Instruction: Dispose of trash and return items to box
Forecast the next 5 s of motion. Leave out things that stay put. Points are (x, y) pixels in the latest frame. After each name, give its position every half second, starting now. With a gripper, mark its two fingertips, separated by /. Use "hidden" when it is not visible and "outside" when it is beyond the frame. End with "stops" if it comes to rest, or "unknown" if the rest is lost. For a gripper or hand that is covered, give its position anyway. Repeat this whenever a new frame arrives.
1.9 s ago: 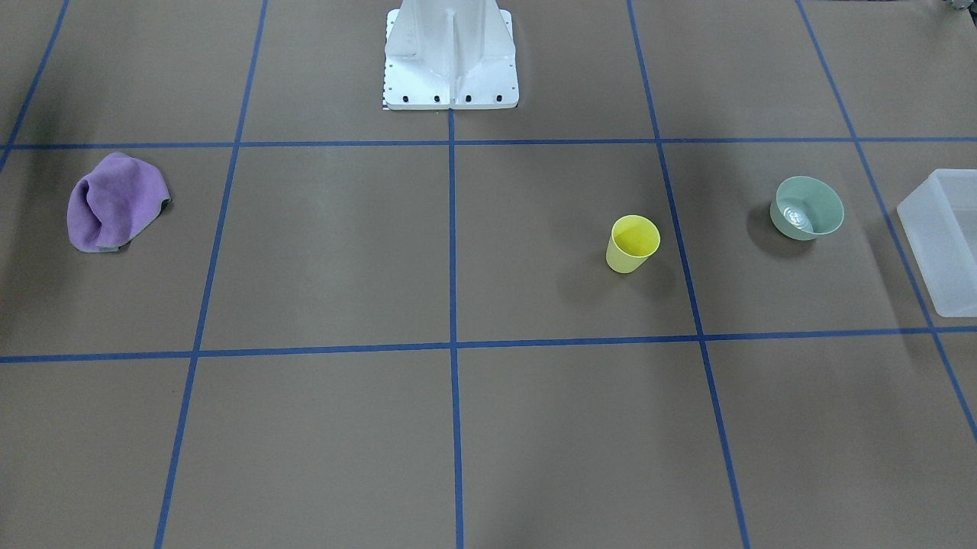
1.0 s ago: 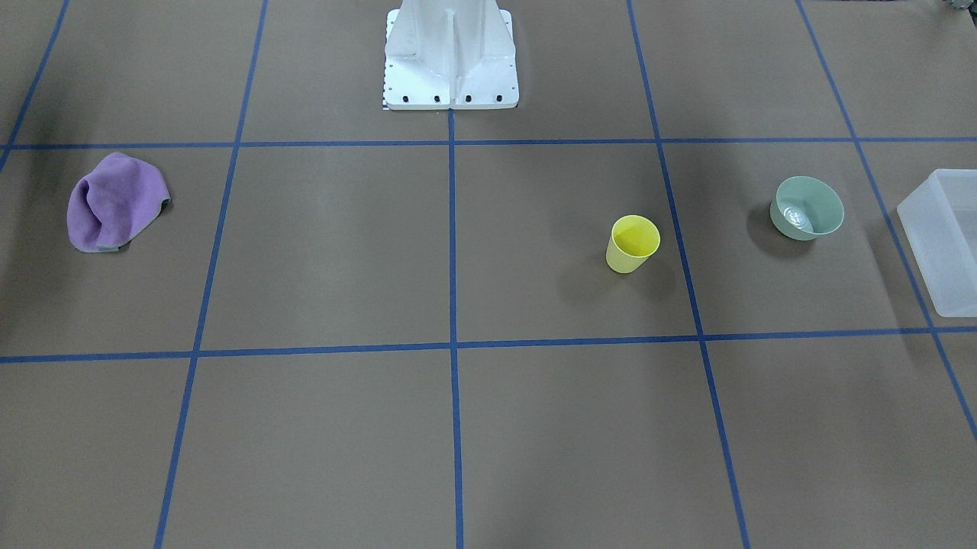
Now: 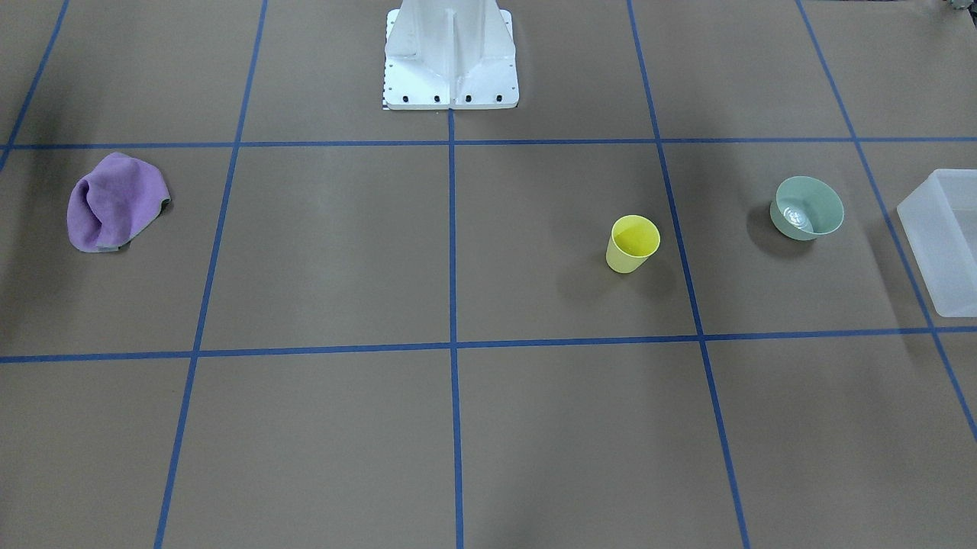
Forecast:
pale green bowl: (806, 209) (806, 209) (806, 209) (806, 209) (806, 209) (805, 208) (800, 207) (795, 205) (866, 215) (954, 229) hidden
robot's left gripper: outside outside outside/(953, 211) (928, 225)/(874, 212) (880, 220)/(831, 208) (867, 226)/(822, 216) (845, 225)/(826, 221) (821, 214)/(820, 214) (855, 213)/(853, 212) outside outside

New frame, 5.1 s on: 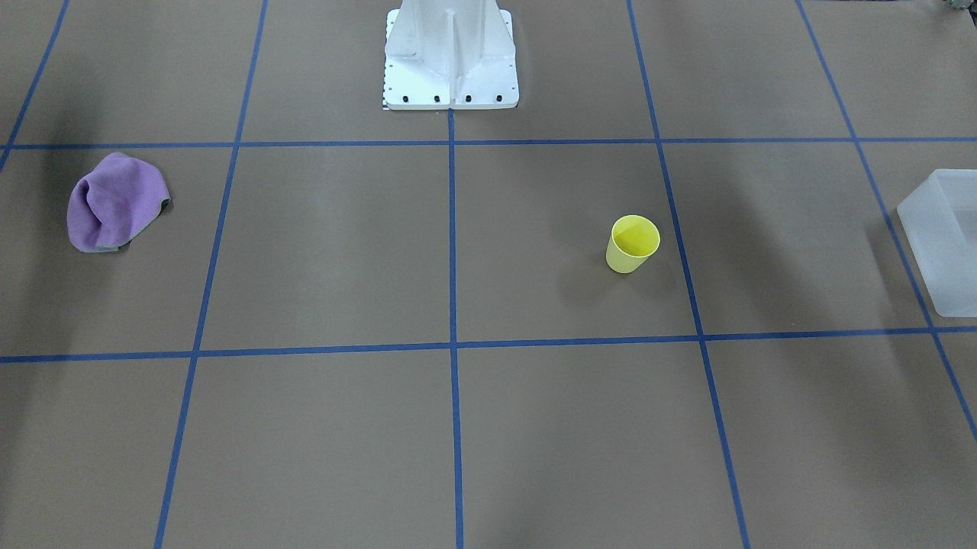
purple cloth: (116, 201) (116, 201) (116, 201) (116, 201) (116, 201) (113, 202) (105, 203) (96, 205) (90, 206) hidden hidden
robot's left gripper: outside outside outside outside outside outside outside/(947, 286) (922, 269)/(882, 275) (797, 243)/(756, 253) (696, 232)/(653, 242) (670, 228)/(629, 236)
robot's right gripper: outside (9, 240)/outside (40, 240)/outside (78, 233)/(24, 235) (103, 216)/(51, 219) (128, 204)/(78, 207) (128, 200)/(92, 201) (109, 199)/(105, 199) (50, 204)/(47, 204) outside outside

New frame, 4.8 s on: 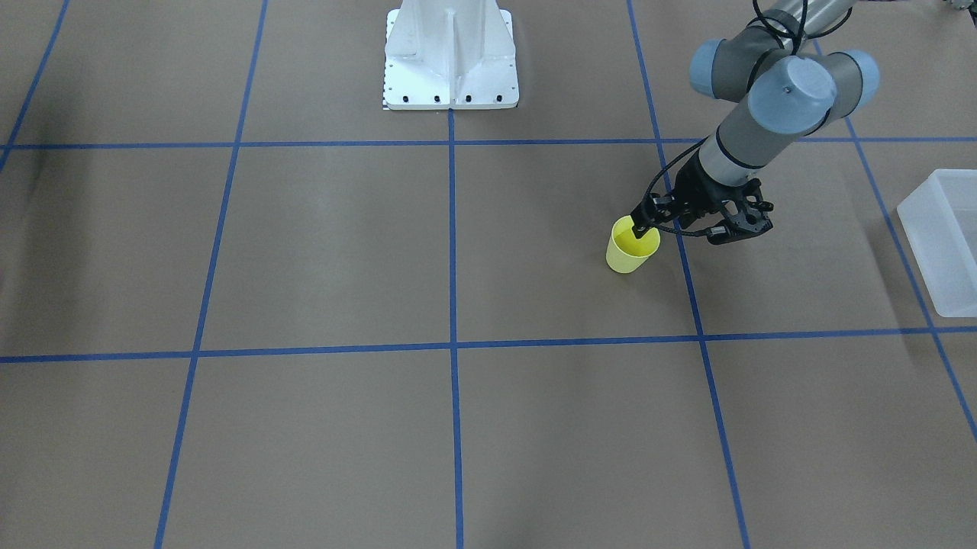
yellow cup: (632, 244) (645, 241) (658, 238) (783, 242) (937, 246) hidden hidden hidden hidden (974, 232) (974, 234)
robot's left gripper: (677, 228)/(634, 237) (658, 230)/(631, 235) (663, 234)/(661, 234) (768, 246)/(767, 246) (975, 246)/(973, 246) outside outside outside outside outside outside

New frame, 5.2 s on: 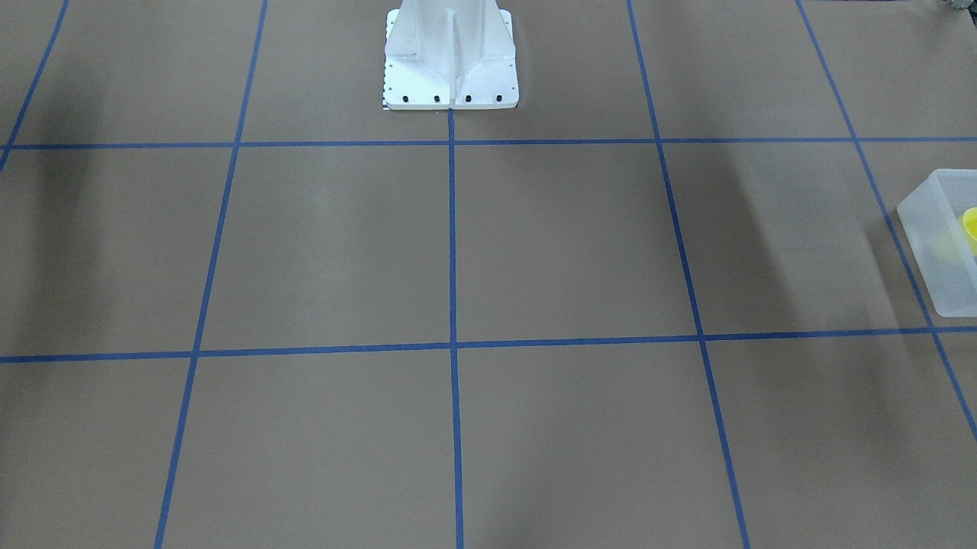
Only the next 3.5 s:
robot's left gripper: outside (975, 184)/(919, 179) outside/(929, 177) outside outside outside outside outside

